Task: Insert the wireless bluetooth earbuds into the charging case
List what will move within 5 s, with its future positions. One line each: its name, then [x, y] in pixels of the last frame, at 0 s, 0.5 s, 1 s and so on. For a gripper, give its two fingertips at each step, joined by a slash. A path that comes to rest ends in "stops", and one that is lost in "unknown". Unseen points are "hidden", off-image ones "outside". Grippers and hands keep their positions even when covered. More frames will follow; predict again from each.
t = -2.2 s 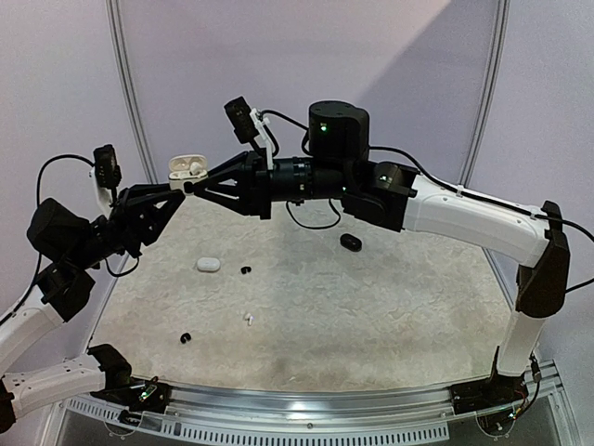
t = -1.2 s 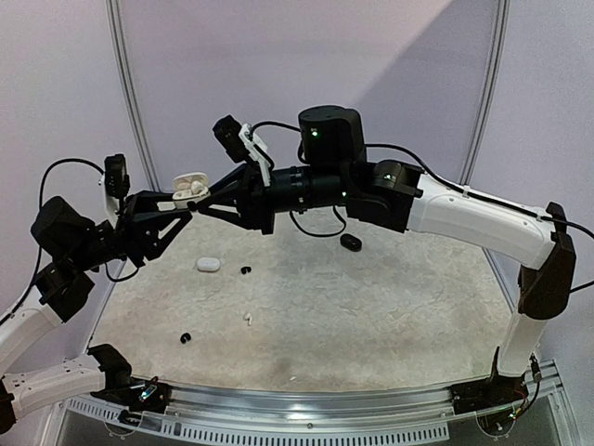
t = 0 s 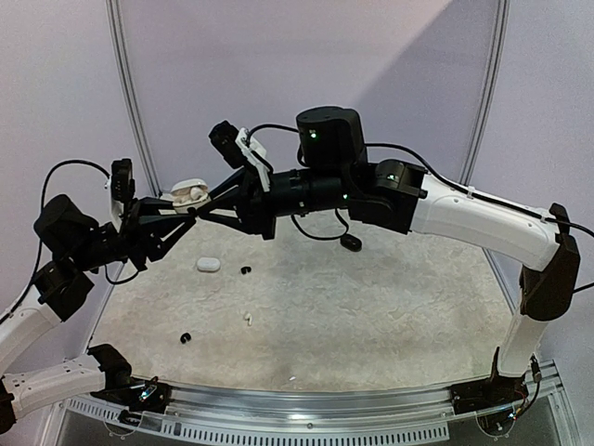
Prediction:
cream earbud charging case: [191, 196] [191, 195] [191, 196] [197, 206] [205, 222] [208, 228] [210, 234] [212, 234] [213, 232] [211, 217] [214, 216]
white earbud: [197, 193] [196, 192] [196, 193] [202, 202] [211, 216] [213, 224] [215, 231] [217, 231] [219, 227] [217, 212] hidden
robot's left gripper: [194, 207]/[194, 217] [192, 204]/[191, 215] [192, 204]/[191, 212] [197, 212]/[196, 220] [205, 226]/[205, 234] [207, 232]/[207, 241] [208, 237]/[208, 247] [208, 240]/[207, 250] [211, 236]/[211, 243] [209, 224]/[213, 229] [212, 219]/[217, 224]
robot's right gripper: [200, 214]/[203, 205] [200, 213]/[203, 204] [200, 213]/[204, 201] [197, 192]/[211, 164] [183, 211]/[201, 176] [191, 219]/[206, 188] [196, 216]/[210, 188] [198, 216]/[212, 189] [194, 208]/[210, 182] [220, 183]/[241, 173] [216, 202]/[234, 196]

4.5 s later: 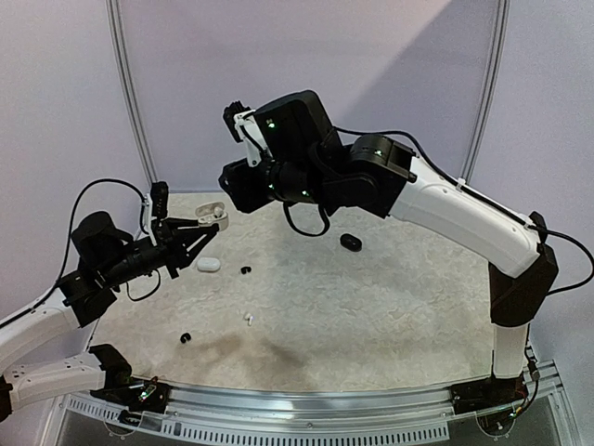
cream earbud charging case: [213, 217] [214, 216] [215, 216] [216, 218] [218, 221] [220, 226] [227, 245] [231, 256] stops
white earbud: [218, 213] hidden hidden hidden hidden [226, 224] [235, 244] [238, 255] [238, 259] stops
robot's left gripper: [210, 224]/[214, 229] [212, 219]/[217, 224] [213, 219]/[218, 225] [214, 222]/[219, 228] [214, 225]/[219, 231] [216, 232]/[221, 238] [226, 246]/[225, 256] [230, 256]/[226, 266] stops
robot's right gripper: [221, 183]/[242, 174] [216, 203]/[234, 197] [213, 208]/[227, 202] [216, 212]/[223, 208] [216, 214]/[223, 210] [213, 191]/[220, 187] [198, 201]/[200, 192] [202, 241]/[202, 231] [209, 252]/[208, 242] [214, 249]/[213, 240] [215, 252]/[214, 243]

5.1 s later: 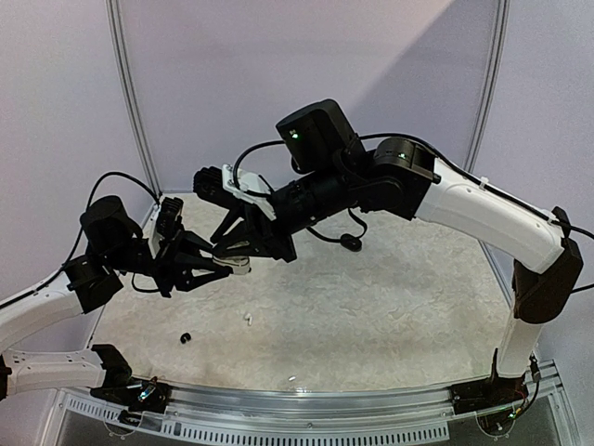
cream earbud charging case: [232, 260] [232, 260] [232, 254] [231, 248] [231, 242] [230, 227] [229, 226] [226, 225] [222, 222] [221, 224] [208, 211]
white earbud: [239, 260] [239, 260] hidden hidden hidden [236, 224] hidden hidden [227, 218] [227, 222] [213, 208]
robot's left gripper: [231, 259]/[227, 269] [231, 259]/[227, 269] [231, 257]/[228, 268] [230, 253]/[227, 263] [229, 242]/[228, 251] [226, 230]/[227, 236] [225, 230]/[227, 236] [225, 231]/[226, 237] [218, 223]/[220, 229] [219, 230]/[219, 238] [209, 217]/[211, 222]
robot's right gripper: [215, 252]/[214, 243] [214, 251]/[214, 242] [217, 256]/[216, 236] [211, 249]/[212, 224] [205, 233]/[208, 208] [214, 201]/[218, 193] [214, 216]/[214, 215] [217, 226]/[218, 226] [223, 212]/[224, 210] [224, 199]/[226, 197] [256, 172]/[263, 168]

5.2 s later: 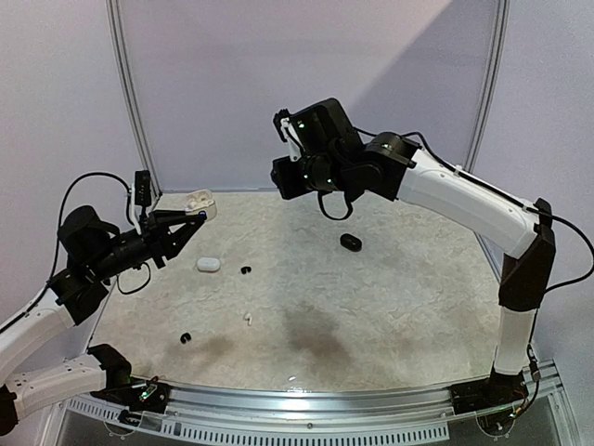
cream earbud charging case: [201, 205] [191, 203] [190, 204] [190, 204] [191, 204] [191, 204] [191, 203] [191, 201] [191, 198] stops
robot's left gripper: [198, 214]/[200, 217] [185, 209]/[189, 212] [187, 212]/[190, 215] [188, 213]/[192, 216] [189, 213]/[192, 216] [189, 213]/[192, 216] [189, 213]/[193, 217] [188, 208]/[193, 214] [188, 202]/[192, 208] stops
robot's right gripper: [271, 179]/[288, 174] [243, 282]/[270, 269] [236, 309]/[255, 294] [246, 317]/[257, 306] [253, 318]/[264, 307] [251, 321]/[258, 312] [252, 319]/[256, 315] [241, 221]/[246, 217] [190, 147]/[196, 142] [177, 180]/[182, 174] [181, 190]/[186, 184]

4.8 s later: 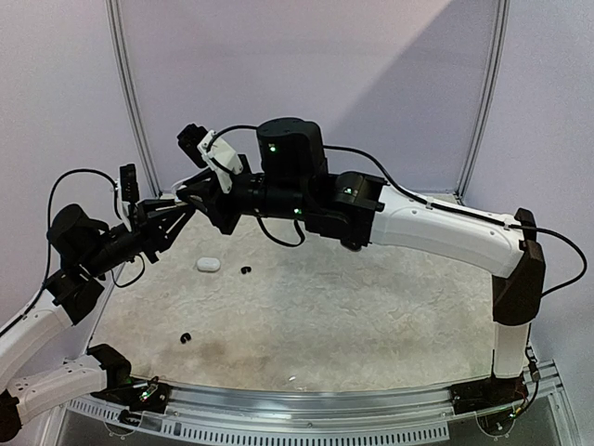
cream earbud charging case: [187, 195] [190, 196] [191, 198] [191, 198] [192, 199] [192, 199] [192, 199] [193, 200] [193, 201] [202, 235] [203, 244]
white earbud: hidden hidden [187, 193] [187, 193] [187, 195] [187, 197] [187, 198] [187, 199] [187, 202] [196, 238] hidden
robot's left gripper: [189, 202]/[192, 208] [190, 203]/[192, 209] [191, 206]/[194, 211] [191, 205]/[193, 211] [191, 205]/[193, 211] [191, 206]/[194, 212] [191, 206]/[194, 212] [193, 207]/[195, 213] [192, 207]/[195, 213] [197, 234]/[200, 246] [198, 240]/[201, 251]
robot's right gripper: [182, 193]/[186, 186] [183, 183]/[188, 177] [189, 186]/[194, 180] [193, 188]/[198, 181] [193, 190]/[198, 183] [193, 193]/[199, 183] [194, 193]/[199, 184] [193, 196]/[199, 185] [188, 202]/[195, 189] [195, 188]/[205, 175] [204, 235]/[213, 222]

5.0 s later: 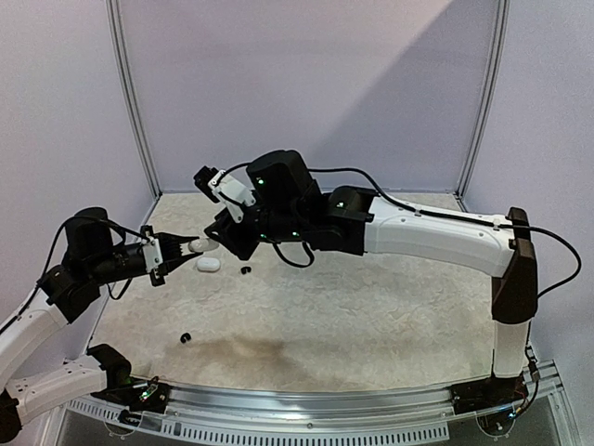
cream earbud charging case: [203, 244] [210, 246] [202, 268] [199, 278] [196, 285] stops
black earbud charging case: hidden [351, 242] [351, 242] [351, 242] [351, 242] [351, 245] hidden hidden hidden [194, 238] [190, 244]
robot's left gripper: [198, 240]/[201, 251] [205, 245]/[209, 249] [195, 271]/[199, 267] [195, 284]/[199, 280] [184, 291]/[201, 276] [168, 274]/[190, 262] [179, 220]/[191, 223] [195, 223]/[199, 235] [203, 232]/[204, 235] [192, 232]/[191, 240] [190, 239]/[188, 249]
robot's right gripper: [206, 235]/[216, 222] [302, 184]/[332, 174] [340, 237]/[365, 224] [340, 254]/[359, 240] [343, 252]/[357, 241] [348, 250]/[356, 243] [281, 228]/[287, 210] [212, 234]/[215, 210] [207, 246]/[208, 222] [221, 256]/[235, 207] [204, 263]/[211, 237]

